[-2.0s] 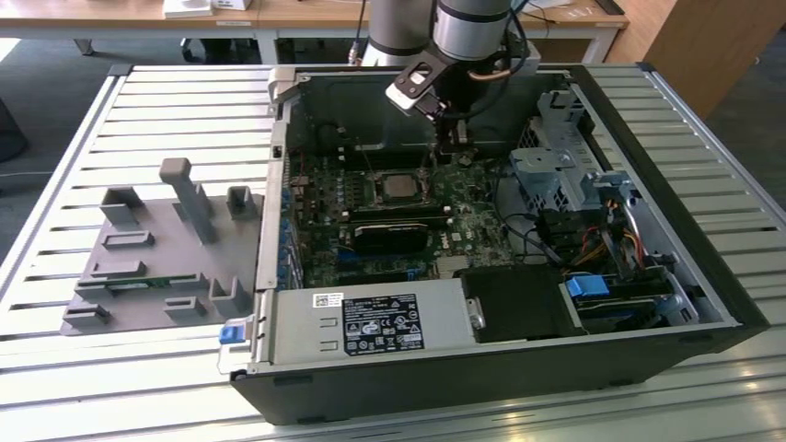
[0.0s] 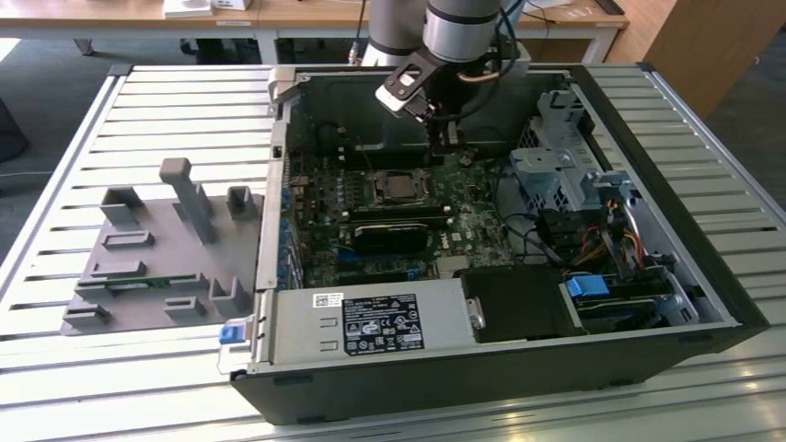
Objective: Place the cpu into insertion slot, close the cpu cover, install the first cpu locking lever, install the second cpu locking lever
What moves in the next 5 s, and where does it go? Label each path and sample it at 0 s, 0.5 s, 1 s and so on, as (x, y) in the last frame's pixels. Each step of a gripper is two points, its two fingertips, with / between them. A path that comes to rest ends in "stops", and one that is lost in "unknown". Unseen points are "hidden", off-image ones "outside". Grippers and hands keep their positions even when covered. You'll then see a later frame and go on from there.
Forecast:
metal cpu socket cover: (422, 171) (421, 171) (419, 171) (417, 171) (415, 171) (414, 172) (411, 172) (409, 173) (407, 175) stops
gripper: (435, 178)/(434, 177) (431, 180)/(431, 179) (428, 182)/(428, 182) (424, 184)/(424, 183) (417, 185)/(417, 184) (415, 185)/(415, 185) (412, 186)/(412, 185) (405, 188)/(405, 187) (402, 191)/(402, 190) (399, 192)/(399, 191) (393, 194)/(393, 193)

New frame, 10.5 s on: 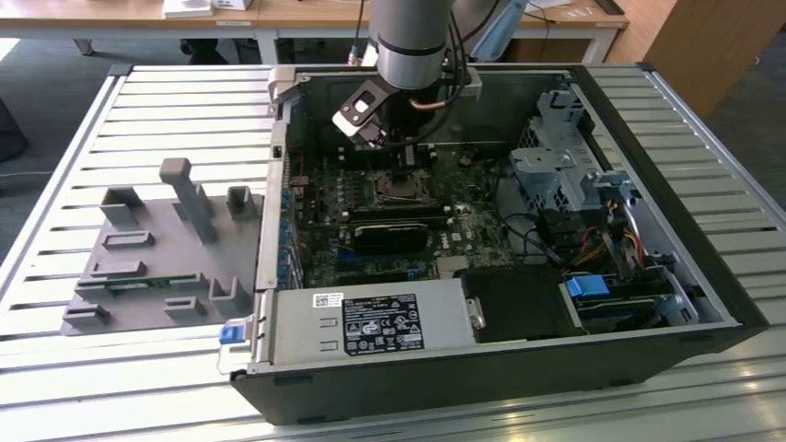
gripper: (398, 195)/(398, 194) (398, 194)/(398, 193) (398, 193)/(398, 192) (398, 192)/(398, 191) (398, 191)/(398, 191) (398, 190)/(398, 189) (399, 187)/(399, 186) (399, 183)/(399, 182) (399, 179)/(399, 178) (400, 174)/(400, 173) (400, 170)/(400, 169)

